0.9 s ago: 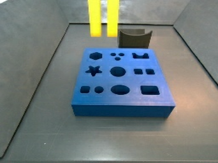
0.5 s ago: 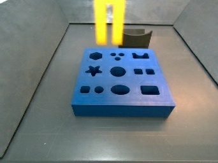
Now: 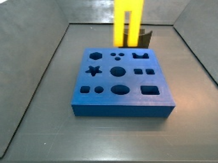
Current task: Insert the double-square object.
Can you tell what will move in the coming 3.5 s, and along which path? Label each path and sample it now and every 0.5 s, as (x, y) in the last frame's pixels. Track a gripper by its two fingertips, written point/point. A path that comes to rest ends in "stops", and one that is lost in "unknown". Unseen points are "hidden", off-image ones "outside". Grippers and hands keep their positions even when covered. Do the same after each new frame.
yellow two-pronged double-square peg: (128, 5) (139, 12) (147, 26) (154, 33) (156, 37) (156, 41) (153, 43) (151, 46)
gripper: outside outside (159, 18)/(141, 18) (165, 17)/(147, 18) (168, 23)/(150, 24) (168, 28)/(151, 27) (165, 31)/(148, 30) (161, 35)/(144, 35)

